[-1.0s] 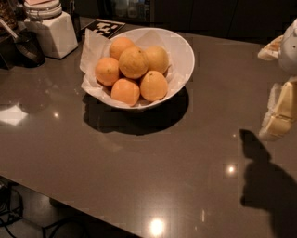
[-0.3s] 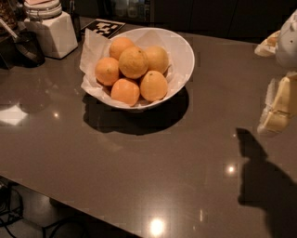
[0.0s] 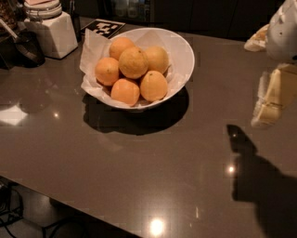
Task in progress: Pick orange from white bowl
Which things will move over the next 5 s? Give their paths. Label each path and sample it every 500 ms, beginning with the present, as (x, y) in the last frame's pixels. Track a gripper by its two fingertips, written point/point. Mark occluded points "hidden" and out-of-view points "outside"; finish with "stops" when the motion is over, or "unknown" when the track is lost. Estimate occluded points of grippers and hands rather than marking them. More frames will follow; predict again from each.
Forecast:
robot gripper: (257, 125)/(246, 47) (247, 116)/(231, 39) (235, 108)/(219, 31) (200, 83)/(185, 13) (180, 72)/(168, 4) (166, 65)/(159, 1) (148, 57)/(147, 0) (140, 62)/(142, 7) (135, 65)/(139, 15) (133, 67)/(137, 22) (132, 69)/(136, 28)

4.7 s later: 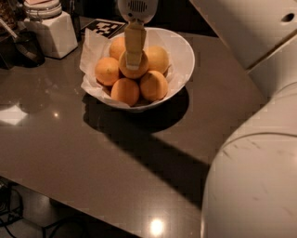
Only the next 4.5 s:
orange: (134, 62) (134, 62) (134, 62) (134, 62) (134, 62) (134, 62) (135, 56) (139, 48) (144, 46) (149, 48)
robot gripper: (132, 68)/(136, 24) (131, 70)/(135, 30) (131, 73)/(135, 35) (131, 75)/(135, 39) (130, 76)/(135, 45) (130, 77)/(135, 49) (132, 72)/(136, 43) (137, 65)/(138, 34) (142, 64)/(141, 30) (146, 66)/(144, 30)

